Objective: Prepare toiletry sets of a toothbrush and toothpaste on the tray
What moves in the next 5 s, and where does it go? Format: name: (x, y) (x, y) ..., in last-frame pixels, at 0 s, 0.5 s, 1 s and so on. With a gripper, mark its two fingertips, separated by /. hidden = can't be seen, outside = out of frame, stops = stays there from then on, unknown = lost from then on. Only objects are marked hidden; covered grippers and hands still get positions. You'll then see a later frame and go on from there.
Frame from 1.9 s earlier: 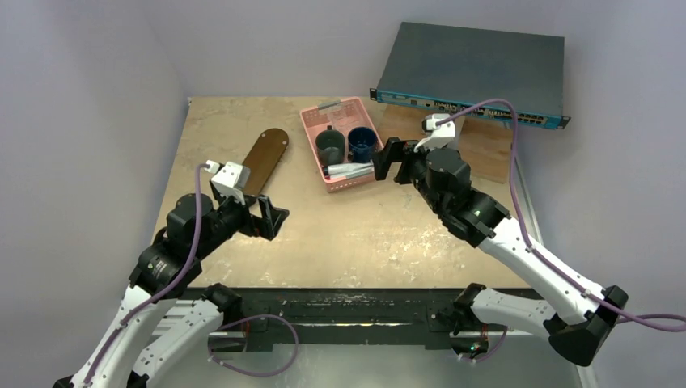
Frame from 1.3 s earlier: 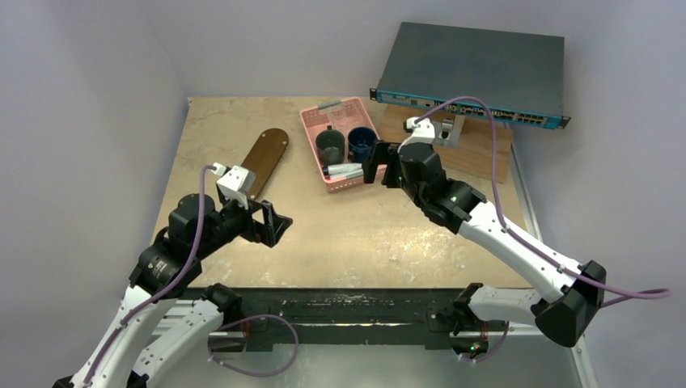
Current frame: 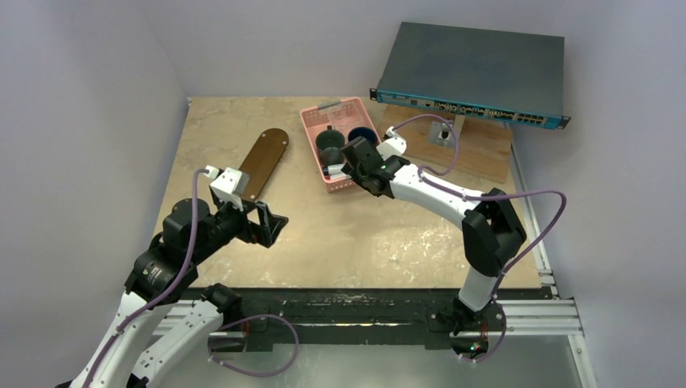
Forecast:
pink plastic basket: (342, 144) (342, 144) (342, 144) (342, 144) (340, 148) (338, 158) (337, 168) (336, 177) (345, 185) stops
dark green mug: (330, 146) (330, 146) (330, 146) (330, 146) (331, 152) (334, 165) (336, 177) (337, 186) (346, 193) stops
dark blue mug: (362, 143) (362, 143) (362, 143) (362, 143) (361, 144) (360, 150) (356, 156) (351, 162) stops
white toothpaste tubes: (349, 170) (349, 170) (349, 170) (349, 170) (354, 173) (362, 180) (367, 184) (368, 187) (376, 186) stops
robot's right gripper: (351, 168)/(368, 181) (352, 167)/(363, 178) (353, 169)/(361, 178) (355, 172)/(359, 177) (361, 175)/(365, 178) (375, 182)/(379, 184) (381, 183)/(384, 183) (382, 185)/(386, 184) (392, 180)/(395, 179) (394, 179)/(396, 178) (390, 171)/(406, 169)

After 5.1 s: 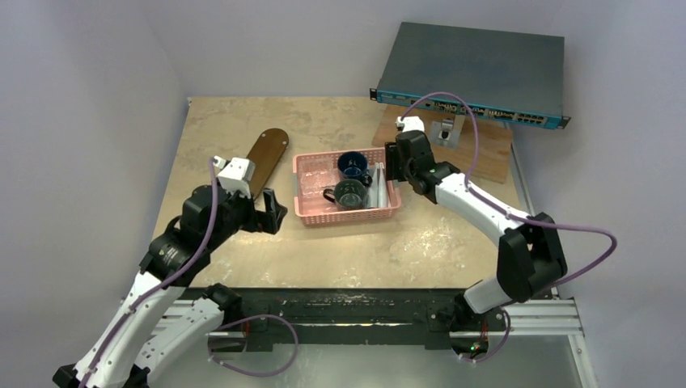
oval wooden tray: (257, 167) (257, 167) (257, 167) (257, 167) (257, 167) (258, 167) (259, 168) (262, 170) (261, 188) (258, 204) (257, 221)
robot's left gripper: (255, 202)/(286, 209) (243, 183)/(275, 177) (244, 142)/(274, 130) (247, 118)/(273, 105) (247, 119)/(270, 105) (258, 132)/(279, 118) (262, 138)/(281, 124) (267, 142)/(282, 131) (265, 155)/(282, 146) (264, 172)/(276, 167) (261, 189)/(271, 185)
robot's right gripper: (390, 168)/(407, 167) (367, 168)/(387, 165) (365, 178)/(386, 174) (367, 182)/(388, 178) (368, 187)/(390, 183) (366, 190)/(388, 186) (365, 191)/(387, 188) (365, 196)/(387, 192) (367, 198)/(389, 194) (368, 202)/(389, 198) (368, 208)/(389, 204)

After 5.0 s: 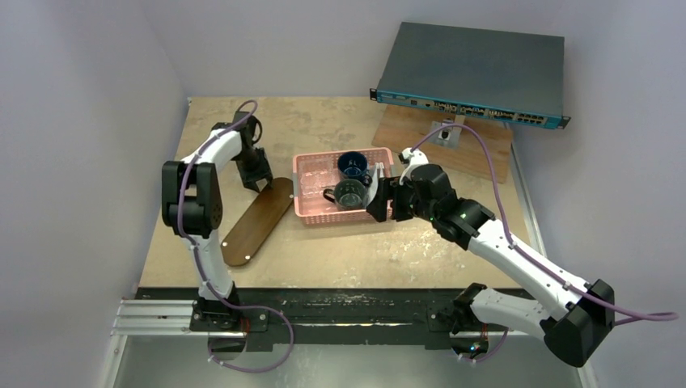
robot's left gripper: (261, 190)/(271, 186) (261, 201)/(269, 198) (257, 210)/(268, 207) (247, 216)/(266, 211) (232, 215)/(253, 212) (230, 219)/(251, 215) (224, 220)/(247, 216) (218, 222)/(241, 217) (213, 224)/(237, 218) stops
robot's right gripper: (368, 208)/(389, 204) (363, 212)/(383, 206) (335, 243)/(351, 232) (301, 255)/(301, 255) (274, 257)/(274, 257) (260, 258)/(260, 258) (238, 252)/(238, 252) (238, 245)/(238, 245) (249, 207)/(249, 207) (250, 182)/(250, 182) (255, 180)/(255, 180)

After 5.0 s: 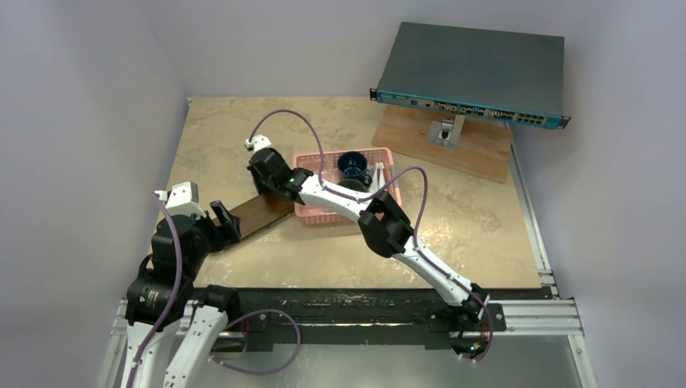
oval wooden tray: (249, 221) (249, 225) (250, 233) (252, 241) stops
robot's right gripper: (256, 181)/(256, 181) (260, 192)/(260, 192) (260, 206)/(260, 206) (269, 221)/(269, 221) (277, 221)/(277, 221) (303, 244)/(315, 238) (302, 255)/(316, 253) (298, 261)/(309, 263) (295, 257)/(304, 261) (296, 257)/(301, 259) (298, 255)/(298, 256)

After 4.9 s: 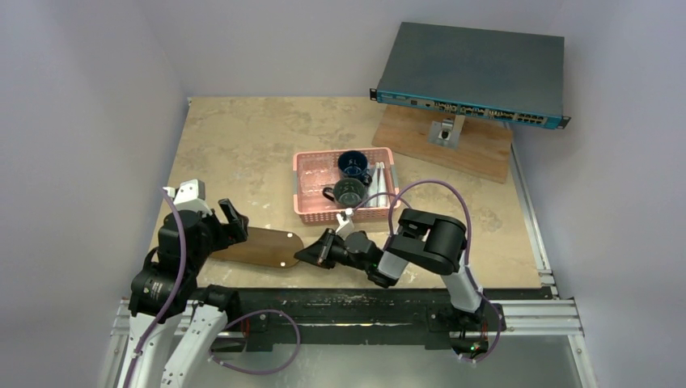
oval wooden tray: (252, 245) (267, 244) (289, 246) (309, 247) (316, 248) (322, 248) (327, 249) stops
robot's left gripper: (218, 226)/(246, 219) (218, 226)/(246, 219) (218, 226)/(246, 219) (218, 226)/(246, 219) (218, 226)/(246, 219) (219, 226)/(247, 219) (240, 226)/(266, 219) (262, 221)/(271, 217) (274, 218)/(278, 215) (280, 221)/(282, 219) (281, 234)/(283, 232)
robot's right gripper: (297, 256)/(298, 256) (312, 256)/(312, 256) (336, 259)/(336, 259) (357, 262)/(357, 262) (370, 265)/(371, 266) (378, 263)/(386, 267) (385, 242)/(396, 245) (377, 238)/(384, 237) (356, 265)/(361, 263) (340, 285)/(346, 282) (341, 282)/(347, 280)

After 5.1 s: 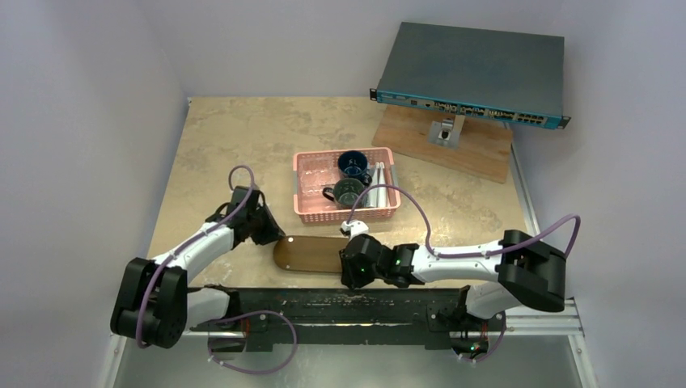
robot's left gripper: (282, 236)/(284, 234) (289, 241)/(292, 240) (293, 234)/(295, 233) (277, 208)/(286, 205) (256, 204)/(275, 203) (252, 212)/(276, 215) (245, 211)/(275, 216) stops
robot's right gripper: (342, 281)/(348, 278) (349, 278)/(355, 276) (356, 275)/(365, 272) (351, 232)/(362, 229) (330, 192)/(345, 188) (310, 169)/(325, 165) (309, 173)/(322, 170) (311, 174)/(322, 173) (313, 177)/(322, 176) (320, 174)/(320, 174) (320, 173)/(321, 173)

